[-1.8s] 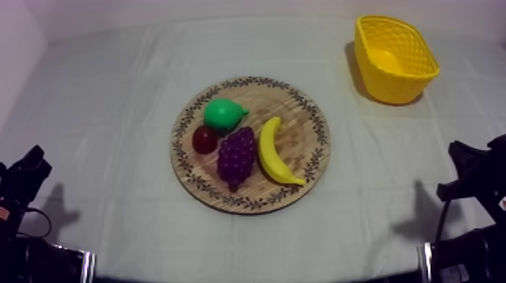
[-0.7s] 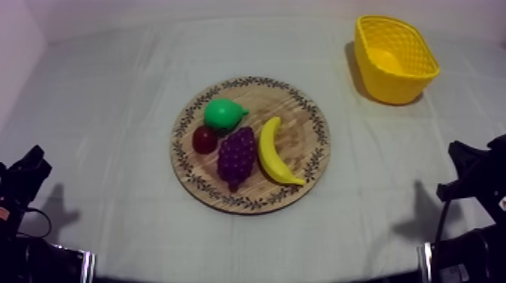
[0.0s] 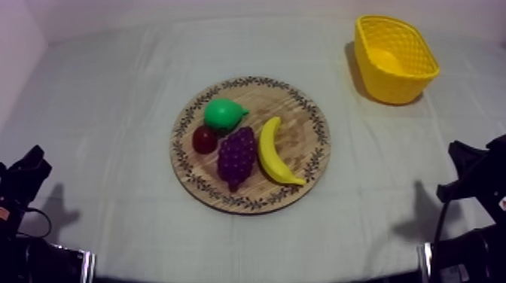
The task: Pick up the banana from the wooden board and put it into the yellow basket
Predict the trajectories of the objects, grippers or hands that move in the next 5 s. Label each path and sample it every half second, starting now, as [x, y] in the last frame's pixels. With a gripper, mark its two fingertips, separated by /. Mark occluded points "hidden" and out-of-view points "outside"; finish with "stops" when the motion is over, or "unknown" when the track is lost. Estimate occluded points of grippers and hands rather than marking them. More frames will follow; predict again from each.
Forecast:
robot's right gripper: [452, 146]/[453, 146] [453, 146]/[453, 145] [452, 141]/[452, 141] [466, 106]/[466, 106] [470, 48]/[470, 48] [440, 20]/[440, 20] [395, 22]/[395, 21] [344, 44]/[344, 44] [314, 62]/[315, 62] [308, 68]/[309, 67] [303, 83]/[316, 77]

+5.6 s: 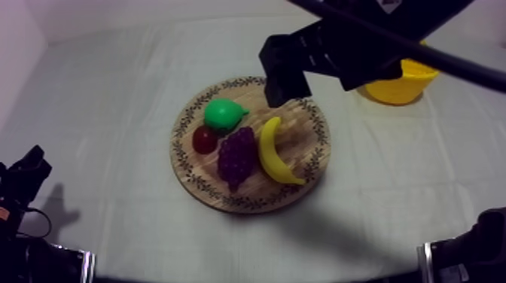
yellow banana: [273, 156] [273, 156] [273, 156] [273, 156] [273, 156] [273, 156] [270, 151] [271, 148] [277, 142] [283, 134] [291, 122]
purple grape bunch: [236, 157] [236, 157] [236, 157] [236, 157] [236, 157] [236, 157] [224, 149] stops
green toy fruit: [224, 115] [224, 115] [224, 115] [224, 115] [224, 115] [224, 115] [220, 105] [219, 102] [219, 104] stops
small dark red fruit: [205, 139] [205, 139] [205, 139] [205, 139] [205, 139] [205, 139] [200, 128] [198, 125] [198, 126] [198, 129] [198, 130]
robot's right gripper: [269, 103]/[340, 78] [267, 115]/[335, 88] [262, 136]/[324, 110] [257, 140]/[313, 118] [253, 148]/[306, 127] [253, 153]/[301, 133] [253, 153]/[298, 133] [255, 152]/[292, 135] [262, 147]/[280, 138] [264, 138]/[280, 130] [273, 119]/[291, 112]

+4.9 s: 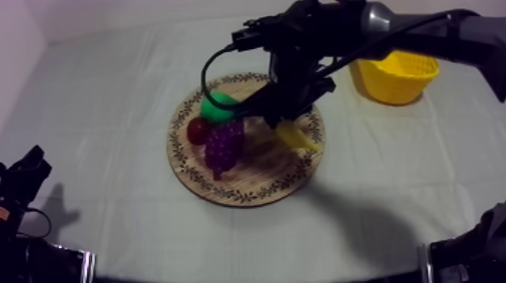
yellow banana: [288, 126] [305, 103] [327, 75] [354, 44] [382, 16] [395, 23] [398, 37] [400, 49] [400, 62] [398, 71] hidden
robot's right gripper: [271, 123]/[288, 115] [288, 97]/[306, 90] [308, 70]/[328, 65] [337, 29]/[357, 28] [369, 3]/[386, 5] [385, 13]/[400, 15] [389, 31]/[403, 32] [389, 40]/[402, 41] [382, 46]/[411, 46] [394, 37]/[412, 38] [415, 30]/[416, 30]

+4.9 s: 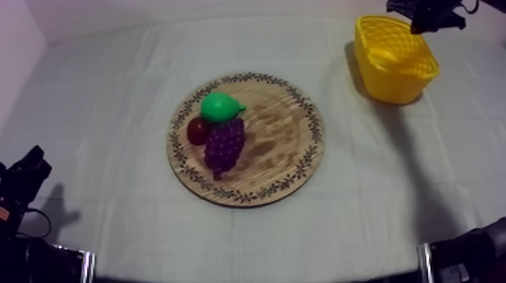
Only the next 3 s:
robot's right gripper: [412, 30]/[413, 30] [439, 26]/[440, 26] [463, 39]/[464, 39] [462, 88]/[463, 88] [445, 131]/[446, 131] [445, 144]/[446, 144] [452, 145]/[453, 145]

